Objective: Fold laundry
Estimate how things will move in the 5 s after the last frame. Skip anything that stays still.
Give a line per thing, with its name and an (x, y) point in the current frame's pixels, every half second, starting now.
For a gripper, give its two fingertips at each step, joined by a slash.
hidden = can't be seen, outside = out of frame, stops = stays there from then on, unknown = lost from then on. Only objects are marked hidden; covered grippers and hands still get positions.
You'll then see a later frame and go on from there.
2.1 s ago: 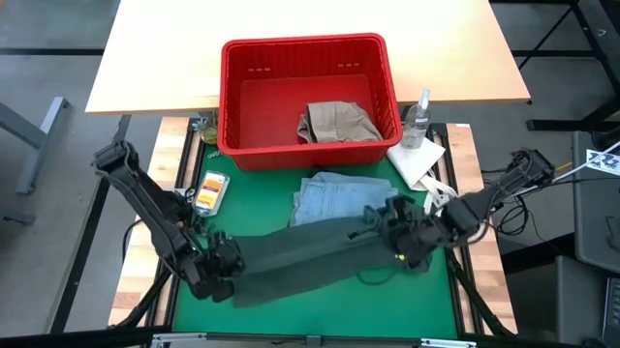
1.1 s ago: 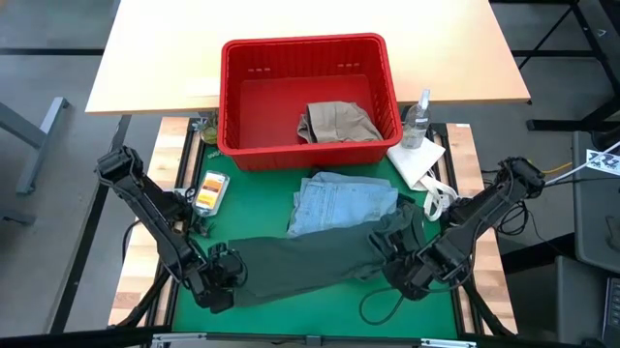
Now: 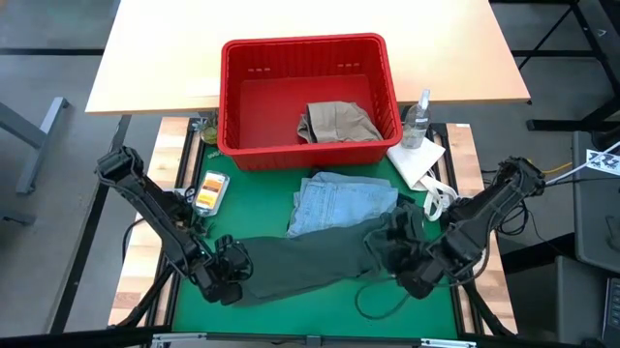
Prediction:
left gripper: (245, 273)/(241, 255) (248, 273)/(242, 254) (248, 273)/(242, 253) (248, 273)/(242, 253) (248, 273)/(242, 253) (248, 273)/(242, 253) (248, 273)/(242, 253) (247, 273)/(243, 253) (243, 273)/(244, 253) (234, 269)/(242, 248) (229, 264)/(240, 244)
right gripper: (381, 244)/(398, 232) (373, 245)/(382, 226) (370, 246)/(378, 225) (371, 246)/(378, 226) (377, 246)/(382, 227) (381, 246)/(384, 232) (384, 245)/(385, 237) (382, 243)/(384, 238) stops

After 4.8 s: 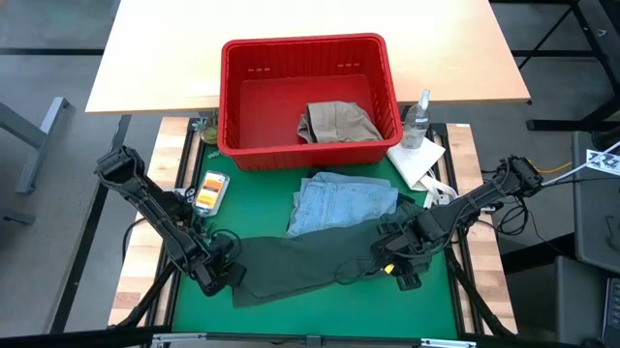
dark green trousers: (326, 257) (326, 257) (326, 257) (324, 258) (315, 259) (307, 262) (308, 263) (320, 263) (335, 262) (349, 262) (350, 262)
left gripper: (230, 266)/(241, 246) (228, 261)/(239, 243) (231, 256)/(237, 247) (229, 252)/(232, 249) (215, 251)/(218, 247) (204, 253)/(207, 250) (213, 258)/(216, 255) (243, 258)/(246, 254) (283, 259)/(285, 255) (325, 261)/(327, 257) (353, 265)/(355, 261)

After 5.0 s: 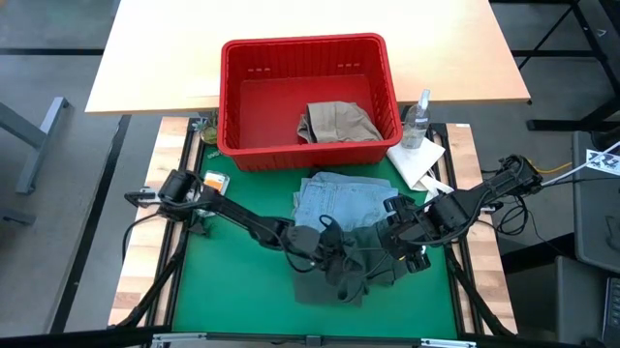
left gripper: (353, 265)/(355, 261) (357, 257)/(359, 253) (364, 256)/(365, 252) (370, 256)/(372, 252) (373, 255)/(374, 250) (374, 253)/(375, 240) (375, 252)/(377, 234) (368, 245)/(371, 225) (329, 233)/(333, 213) (309, 251)/(310, 229) (303, 250)/(302, 229)

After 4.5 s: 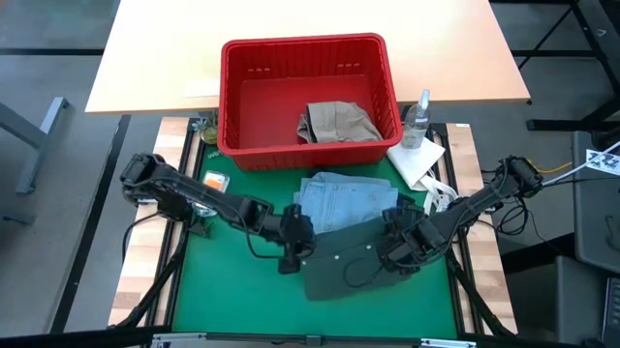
left gripper: (309, 251)/(310, 229) (303, 250)/(302, 229) (296, 249)/(295, 229) (287, 262)/(285, 247) (284, 272)/(283, 262) (288, 273)/(286, 266) (290, 274)/(288, 268) (289, 275)/(287, 268) (288, 280)/(286, 269) (290, 279)/(287, 266) (292, 279)/(288, 264)
right gripper: (381, 237)/(384, 231) (385, 235)/(388, 229) (389, 234)/(392, 228) (396, 227)/(402, 223) (402, 229)/(409, 225) (405, 239)/(413, 235) (406, 246)/(413, 240) (401, 247)/(409, 240) (396, 251)/(405, 243) stops

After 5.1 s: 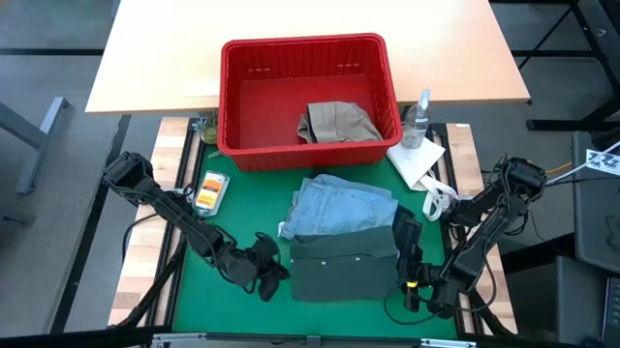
dark green trousers: (345, 265) (344, 265) (344, 265) (343, 265) (348, 259) (353, 254) (358, 242) (365, 223) (363, 216) (356, 218) (354, 218)
left gripper: (293, 278)/(289, 263) (297, 275)/(294, 264) (302, 272)/(300, 264) (306, 269)/(305, 265) (315, 263)/(314, 259) (323, 258)/(323, 254) (331, 245)/(331, 241) (336, 223)/(336, 219) (332, 210)/(332, 206) (322, 204)/(323, 200) (316, 203)/(318, 196)
right gripper: (395, 256)/(405, 248) (396, 257)/(403, 251) (396, 257)/(402, 254) (396, 258)/(400, 256) (398, 249)/(402, 247) (400, 240)/(404, 238) (401, 229)/(405, 228) (402, 217)/(406, 216) (401, 217)/(405, 217) (400, 226)/(404, 226) (399, 233)/(405, 229)

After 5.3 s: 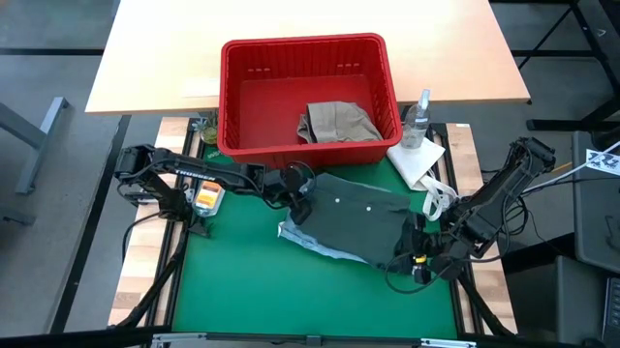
left gripper: (314, 205)/(317, 193) (306, 200)/(309, 187) (315, 206)/(316, 196) (332, 221)/(332, 215) (337, 230)/(337, 225) (336, 231)/(336, 226) (345, 223)/(345, 219) (350, 203)/(350, 199) (347, 197)/(347, 193) stops
right gripper: (398, 235)/(409, 229) (404, 235)/(415, 229) (405, 226)/(414, 221) (389, 219)/(394, 215) (368, 222)/(372, 219) (366, 222)/(370, 220) (369, 216)/(373, 214) stops

